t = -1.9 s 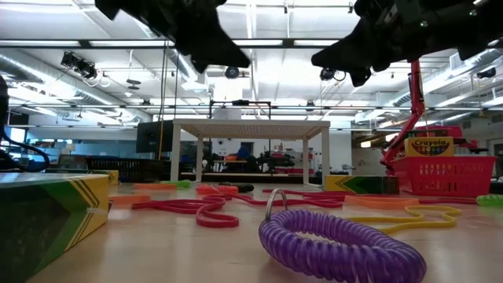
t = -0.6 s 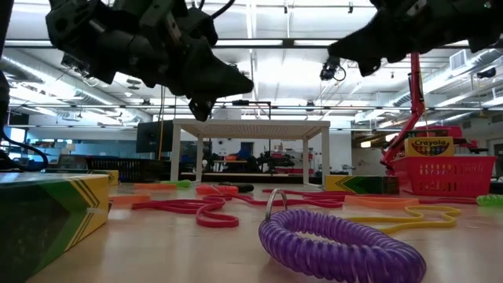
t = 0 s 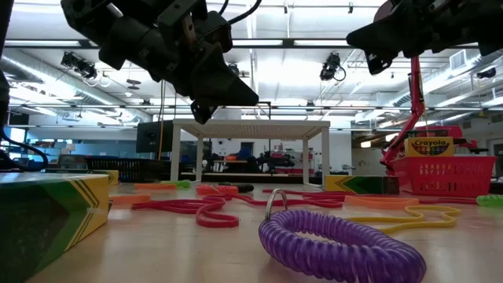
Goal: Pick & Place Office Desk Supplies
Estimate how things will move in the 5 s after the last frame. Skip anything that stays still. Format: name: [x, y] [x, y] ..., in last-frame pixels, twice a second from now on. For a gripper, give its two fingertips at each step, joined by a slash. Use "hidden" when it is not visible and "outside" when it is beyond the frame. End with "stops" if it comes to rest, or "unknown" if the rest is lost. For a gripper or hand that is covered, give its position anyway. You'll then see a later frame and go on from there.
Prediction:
red rubber band: [206, 209] [206, 209] [206, 209] [206, 209] [206, 209] [206, 209] [204, 207] [203, 206] [202, 146] [184, 75] [83, 35]
robot's left gripper: [256, 100]/[256, 99] [248, 112]/[248, 112] [248, 112]/[248, 111] [248, 107]/[248, 106] [226, 136]/[225, 133] [215, 184]/[208, 182] [226, 203]/[217, 204] [208, 199]/[207, 199] [211, 126]/[211, 125] [189, 49]/[189, 48] [87, 7]/[87, 6]

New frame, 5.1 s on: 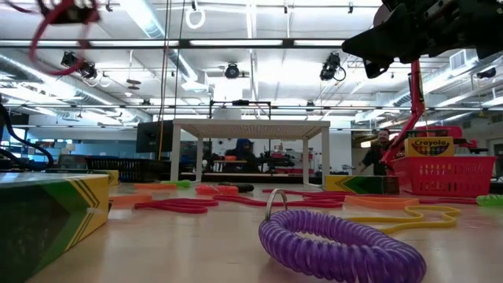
robot's right gripper: [344, 46]/[344, 46] [343, 43]/[343, 43] [343, 43]/[343, 43] [343, 40]/[342, 41] [342, 40]/[342, 40] [342, 40]/[342, 41] [342, 40]/[342, 40] [341, 32]/[340, 32] [341, 32]/[340, 32] [337, 45]/[336, 45] [334, 45]/[333, 45]

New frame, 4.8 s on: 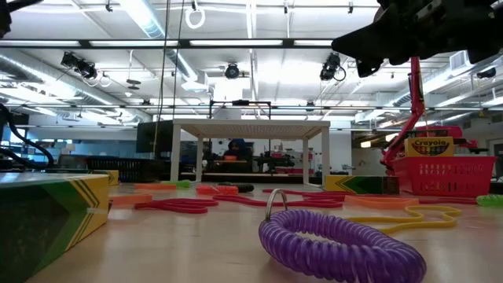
robot's left gripper: outside outside outside outside outside outside outside outside outside outside [206, 64]/[206, 61]

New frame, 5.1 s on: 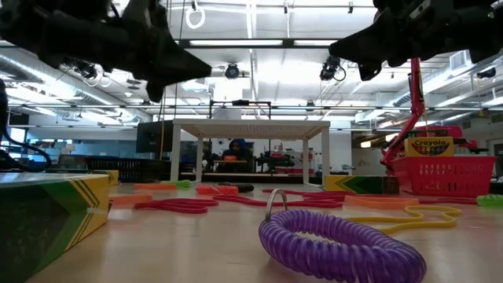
orange rubber band: [382, 202] [382, 202] [382, 202] [382, 202] [382, 202] [382, 202] [382, 202] [368, 190] [318, 138] [293, 120] [279, 124]
robot's left gripper: [212, 73]/[212, 71] [239, 88]/[239, 88] [244, 117]/[244, 117] [254, 113]/[254, 112] [268, 123]/[268, 122] [271, 118]/[271, 117] [270, 118]/[270, 118] [270, 119]/[270, 118] [272, 110]/[272, 99] [285, 117]/[291, 100] [289, 113]/[290, 113]
robot's right gripper: [331, 49]/[330, 49] [329, 52]/[329, 52] [328, 74]/[328, 75] [358, 103]/[359, 105] [414, 132]/[411, 135] [394, 182]/[387, 180] [383, 204]/[381, 202] [369, 181]/[369, 181] [315, 123]/[315, 123] [294, 106]/[294, 106] [291, 92]/[294, 91]

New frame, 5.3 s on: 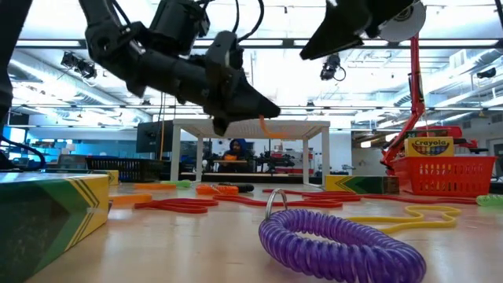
orange rubber band: [271, 126] [143, 57] hidden hidden hidden hidden hidden hidden hidden hidden hidden
robot's left gripper: [278, 111]/[278, 111] [141, 54]/[141, 54] outside outside outside outside [54, 69]/[54, 68] [165, 93]/[164, 91] [188, 96]/[187, 96] [229, 92]/[229, 91] [256, 84]/[257, 83]
robot's right gripper: [302, 57]/[310, 57] [318, 96]/[319, 95] [322, 113]/[322, 112] [321, 112]/[321, 112] [321, 111]/[321, 111] [320, 110]/[320, 109] [320, 109]/[320, 109] [307, 111]/[308, 111] [293, 97]/[293, 97] [326, 55]/[326, 55] [331, 57]/[331, 57]

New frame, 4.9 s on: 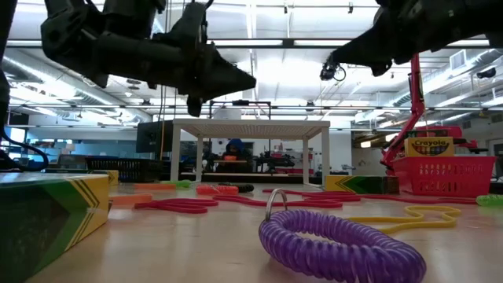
black coil keychain: [236, 188] [236, 188] [236, 188] [236, 188] [236, 188] [236, 188] [236, 188] [236, 188] [236, 188] [234, 188] [223, 167]
robot's left gripper: [254, 84]/[255, 83] [258, 88]/[259, 87] [273, 73]/[274, 72] [265, 113]/[266, 111] [206, 161]/[207, 158] [209, 167]/[208, 165] [220, 183]/[213, 185] [229, 174]/[223, 175] [237, 182]/[235, 184] [236, 190]/[234, 191] [230, 164]/[230, 164]

